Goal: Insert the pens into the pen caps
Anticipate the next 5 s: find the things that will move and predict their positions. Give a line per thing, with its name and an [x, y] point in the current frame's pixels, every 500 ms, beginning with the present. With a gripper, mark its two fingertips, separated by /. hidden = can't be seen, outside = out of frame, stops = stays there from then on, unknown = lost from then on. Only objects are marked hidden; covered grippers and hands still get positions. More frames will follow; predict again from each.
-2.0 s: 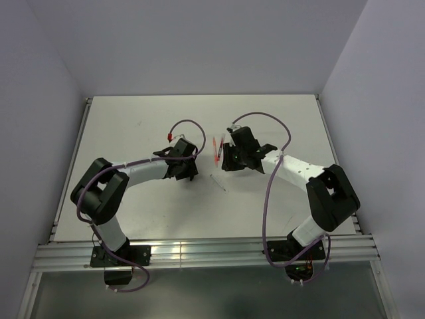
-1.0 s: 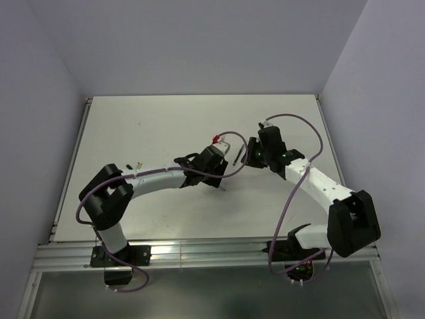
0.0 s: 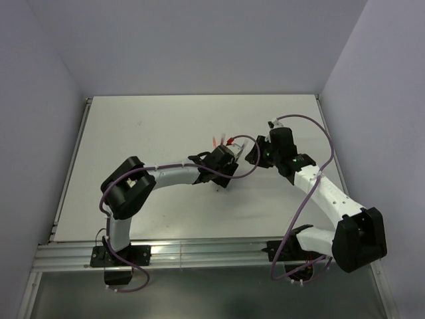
white pen with black tip: [219, 181] [220, 181] [220, 181] hidden hidden hidden [214, 188] [213, 190] [211, 192] [209, 194] [214, 184]
robot's left gripper: [219, 175]/[228, 181] [218, 175]/[225, 179] [221, 177]/[228, 181] [226, 179]/[233, 183] [227, 182]/[233, 185] [224, 186]/[231, 190] [221, 174]/[230, 175] [202, 192]/[210, 187] [203, 193]/[208, 188] [204, 190]/[204, 190] [210, 179]/[210, 179]
robot's right gripper: [246, 158]/[251, 159] [247, 159]/[251, 160] [248, 161]/[253, 163] [251, 162]/[256, 163] [252, 164]/[257, 165] [252, 164]/[257, 166] [253, 165]/[257, 166] [252, 165]/[257, 166] [253, 166]/[257, 168] [252, 168]/[257, 169] [234, 170]/[239, 170]

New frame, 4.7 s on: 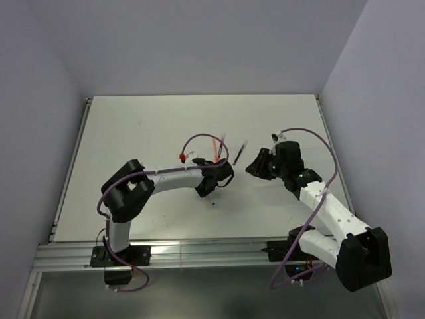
white pen with black tip: [209, 194] [219, 175] [224, 167] [226, 167] [229, 168] [232, 169] [234, 169] [234, 169] [234, 169] [228, 161] [215, 145]
black pen cap: hidden hidden hidden hidden [193, 176] [193, 176] [193, 176] [193, 176] [195, 171] [199, 152] [202, 125]
robot's left gripper: [205, 190]/[205, 190] [217, 163]/[217, 163] [222, 160]/[222, 160] [223, 160]/[223, 160] [197, 154]/[211, 147] [186, 169]/[197, 168] [189, 172]/[198, 173] [187, 176]/[195, 177] [192, 176]/[192, 176] [200, 115]/[200, 115] [203, 118]/[203, 118]
robot's right gripper: [246, 169]/[251, 170] [225, 173]/[230, 173] [217, 173]/[222, 172] [219, 170]/[219, 170] [222, 171]/[223, 171] [227, 173]/[228, 173] [229, 172]/[229, 172] [229, 172]/[230, 172] [229, 172]/[230, 172] [221, 167]/[222, 167] [203, 146]/[204, 146]

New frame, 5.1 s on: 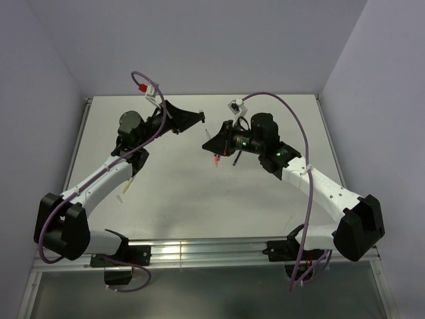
white pen with black tip: [211, 141] [211, 140] [212, 139] [212, 138] [215, 138] [219, 139] [219, 141] [219, 142] [220, 139] [215, 132] [208, 141]
black pen cap: [203, 117] [205, 118] [206, 119] [207, 120] [211, 122] [216, 125] [217, 129] [218, 131] [219, 128] [213, 119] [207, 130]
robot's left gripper: [203, 115]/[203, 115] [205, 117]/[205, 117] [206, 118]/[206, 118] [207, 119]/[207, 119] [210, 121]/[210, 121] [218, 124]/[218, 124] [221, 130]/[221, 130] [221, 133]/[221, 133] [220, 130]/[220, 130] [218, 113]/[218, 113] [210, 129]/[210, 129]
robot's right gripper: [203, 146]/[204, 146] [203, 145]/[204, 145] [205, 144]/[205, 143] [205, 143]/[206, 143] [206, 142]/[207, 142] [213, 142]/[213, 141] [214, 146]/[215, 146] [210, 148]/[210, 147] [209, 145]/[210, 144] [221, 141]/[229, 137] [226, 145]/[236, 143]

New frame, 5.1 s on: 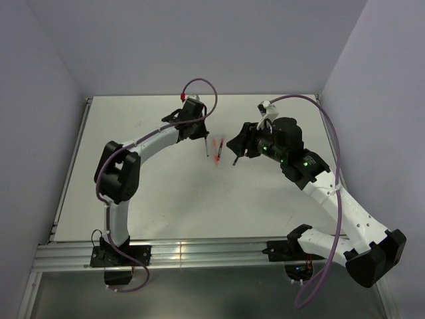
white pen with black tip: [207, 146] [203, 151] stops
black pen cap: [205, 135] [202, 142] stops
yellow highlighter pen: hidden hidden hidden hidden [132, 178] [132, 178] [133, 178] [133, 178] [133, 176] [137, 174] [142, 174]
robot's left gripper: [205, 134]/[205, 134] [200, 143]/[201, 143] [196, 145]/[204, 143] [183, 134]/[191, 132] [135, 168]/[142, 162] [126, 175]/[132, 170] [127, 177]/[131, 172] [129, 180]/[133, 175] [130, 182]/[134, 178] [135, 182]/[139, 178] [139, 178]/[144, 174]

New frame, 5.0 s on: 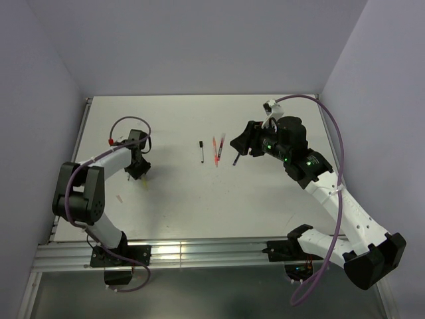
yellow highlighter pen: [143, 174] [145, 175] [147, 171] [176, 148] [195, 144] [206, 147] [212, 147] [215, 146] [216, 147] stops
robot's left gripper: [139, 177]/[144, 173] [139, 171]/[144, 168] [143, 168]/[143, 168] [174, 140]/[174, 140] [194, 135]/[194, 135] [203, 137]/[203, 137] [210, 138]/[210, 138] [202, 140]/[213, 135] [152, 144]/[162, 135] [115, 185]/[122, 174] [114, 194]/[120, 185]
robot's right gripper: [231, 142]/[242, 141] [231, 142]/[242, 141] [230, 143]/[241, 142] [216, 151]/[224, 148] [203, 152]/[211, 151] [201, 150]/[209, 149] [205, 150]/[206, 150] [208, 148]/[209, 148] [210, 149]/[211, 149] [212, 155]/[212, 155] [212, 156]/[213, 156]

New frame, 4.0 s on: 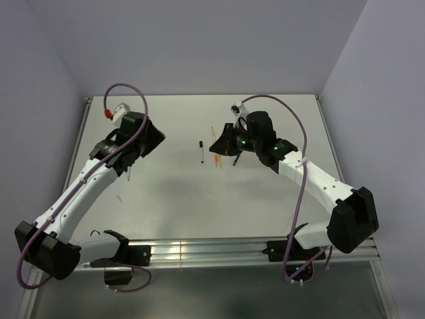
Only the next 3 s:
robot's left gripper: [152, 144]/[162, 135] [115, 185]/[122, 174] [114, 194]/[120, 185] [115, 199]/[119, 192] [115, 199]/[119, 193] stops

